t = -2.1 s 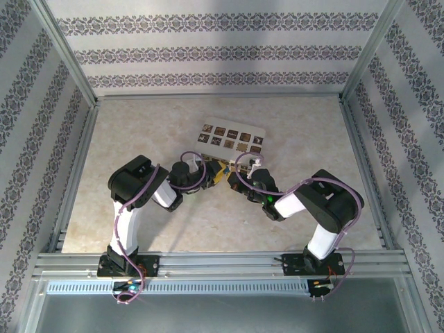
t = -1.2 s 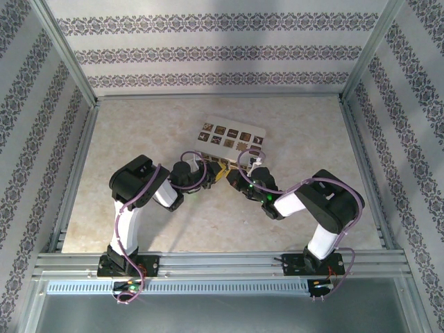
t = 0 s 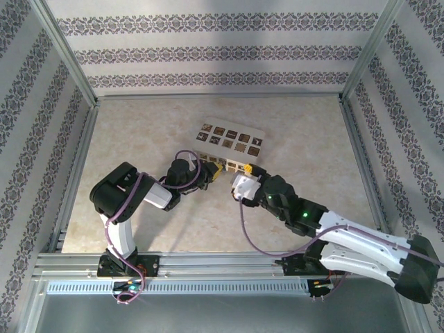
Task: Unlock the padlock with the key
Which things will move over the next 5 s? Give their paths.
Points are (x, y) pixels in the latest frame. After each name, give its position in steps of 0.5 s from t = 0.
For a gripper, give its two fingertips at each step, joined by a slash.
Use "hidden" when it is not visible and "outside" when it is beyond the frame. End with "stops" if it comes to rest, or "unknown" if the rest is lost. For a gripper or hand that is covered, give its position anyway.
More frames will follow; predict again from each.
robot's right gripper: (235, 185)/(244, 168) (233, 187)/(234, 174) (229, 179)/(230, 171) (227, 175)/(227, 170) (225, 174)/(226, 170) (227, 171)/(227, 170) (225, 169)/(226, 169) (224, 169)/(224, 169) (225, 172)/(225, 172) (225, 176)/(226, 176) (226, 177)/(226, 176)

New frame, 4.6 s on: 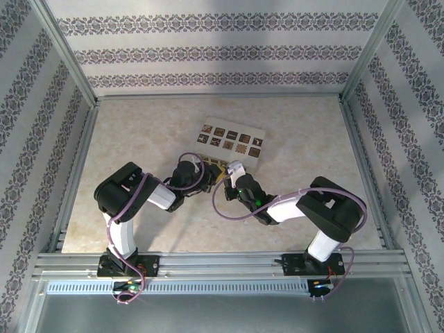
wooden box with picture tiles: (229, 145) (229, 145) (229, 145) (229, 145) (228, 145) (226, 147) (225, 148) (225, 148) (224, 148) (222, 147) (219, 147)
robot's left gripper: (223, 171)/(223, 171) (223, 171)/(223, 171) (221, 170)/(223, 165) (208, 172)/(212, 165) (184, 169)/(192, 161) (163, 170)/(173, 161) (154, 166)/(167, 156) (164, 141)/(180, 134) (179, 144)/(193, 138) (184, 154)/(196, 150) (183, 167)/(195, 162)
robot's right gripper: (225, 176)/(226, 176) (226, 177)/(226, 176) (225, 175)/(225, 175) (225, 176)/(226, 176) (225, 177)/(225, 177) (223, 183)/(223, 182) (222, 189)/(226, 185) (229, 180)/(232, 178) (236, 180)/(238, 179) (238, 176)/(240, 176) (240, 165)/(243, 164)

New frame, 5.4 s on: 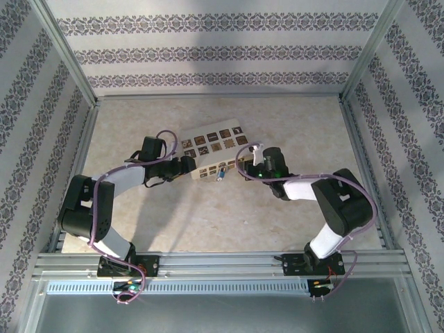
robot's right gripper: (239, 164)/(242, 163) (226, 177)/(232, 177) (221, 175)/(226, 175) (219, 175)/(224, 175) (219, 172)/(224, 173) (220, 172)/(224, 173) (223, 173)/(223, 173) (227, 172)/(227, 172) (231, 172)/(232, 172) (233, 173)/(238, 174) (240, 169)/(252, 169)

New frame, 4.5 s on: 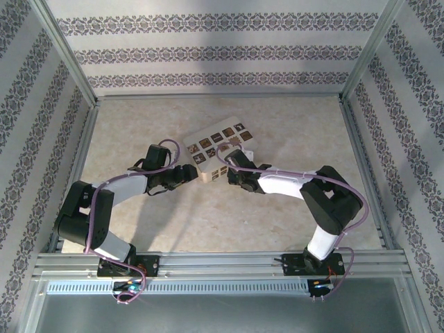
robot's right gripper: (233, 173)/(238, 174) (241, 169)/(253, 169) (234, 173)/(245, 174) (225, 171)/(237, 172) (222, 172)/(233, 173) (220, 170)/(231, 170) (224, 172)/(235, 172) (219, 170)/(230, 171) (222, 171)/(233, 172) (236, 169)/(243, 170) (230, 162)/(238, 163)

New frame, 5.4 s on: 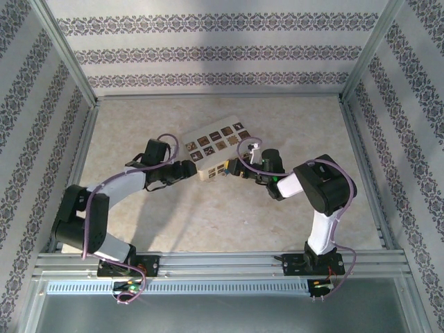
small blue padlock: (227, 170) (226, 170) (225, 170) (223, 170) (223, 170) (223, 171) (224, 171) (224, 171) (227, 171) (231, 168) (234, 164)
small silver key: (223, 174) (223, 174) (222, 174) (220, 174) (220, 174) (222, 176) (222, 178) (222, 178) (225, 177) (228, 173) (231, 169)
robot's left gripper: (184, 177)/(196, 172) (189, 146)/(200, 143) (201, 145)/(212, 142) (203, 146)/(213, 143) (202, 145)/(213, 143) (202, 145)/(213, 143) (202, 144)/(212, 142) (201, 145)/(212, 142) (203, 147)/(213, 145) (206, 152)/(217, 150) (206, 154)/(217, 153)
robot's right gripper: (226, 163)/(234, 164) (224, 165)/(231, 166) (222, 164)/(228, 165) (221, 166)/(226, 166) (221, 166)/(226, 166) (222, 166)/(226, 166) (223, 166)/(224, 166) (224, 166)/(225, 166) (229, 165)/(229, 165) (235, 162)/(235, 162) (238, 157)/(238, 158)

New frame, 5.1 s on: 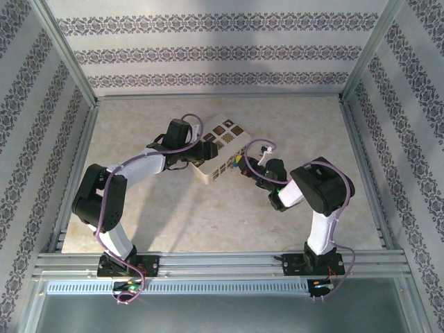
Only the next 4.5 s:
small blue padlock: (235, 164) (243, 157) (251, 160) (253, 165) (253, 176) (250, 190) (242, 203) (236, 208) (233, 210) (233, 210)
small silver key: (232, 169) (240, 162) (249, 165) (252, 171) (252, 182) (249, 196) (242, 209) (236, 215) (235, 217) (234, 218)
robot's left gripper: (206, 154)/(217, 153) (205, 153)/(216, 151) (194, 150)/(207, 147) (162, 153)/(183, 151) (138, 154)/(164, 153) (134, 159)/(160, 157) stops
robot's right gripper: (239, 157)/(239, 157) (246, 153)/(246, 153) (254, 153)/(254, 153) (256, 158)/(256, 158) (254, 166)/(255, 166) (248, 184)/(248, 184) (238, 197)/(238, 197) (232, 203)/(233, 203) (230, 206)/(231, 206) (229, 206)/(230, 206)

